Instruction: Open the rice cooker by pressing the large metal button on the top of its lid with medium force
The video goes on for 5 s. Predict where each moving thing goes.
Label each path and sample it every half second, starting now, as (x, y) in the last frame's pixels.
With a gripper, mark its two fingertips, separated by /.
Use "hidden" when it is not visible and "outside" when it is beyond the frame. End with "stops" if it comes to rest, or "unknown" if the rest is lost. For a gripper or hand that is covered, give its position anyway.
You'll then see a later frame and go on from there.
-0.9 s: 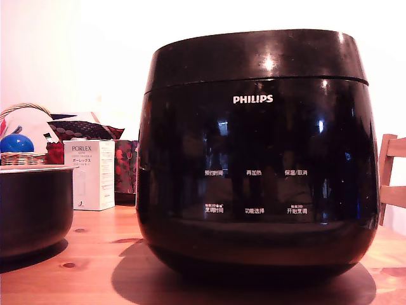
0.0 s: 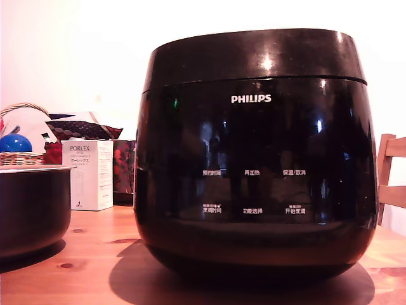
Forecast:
black robot gripper: outside outside outside outside outside (260, 39)/(251, 42) (268, 36)/(259, 39) (272, 35)/(263, 38) (274, 36)/(265, 39) (265, 37)/(256, 41) (256, 40)/(247, 43)

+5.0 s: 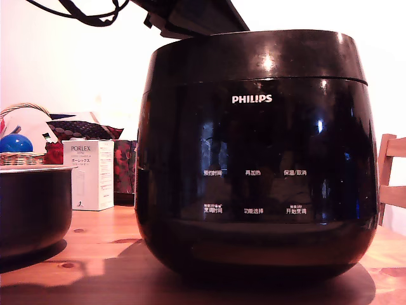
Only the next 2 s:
black rice cooker lid: (255, 57) (255, 57) (254, 48) (253, 37) (250, 30)
black robot gripper: (256, 40)/(247, 43) (264, 39)/(255, 42) (268, 22)/(259, 25) outside outside

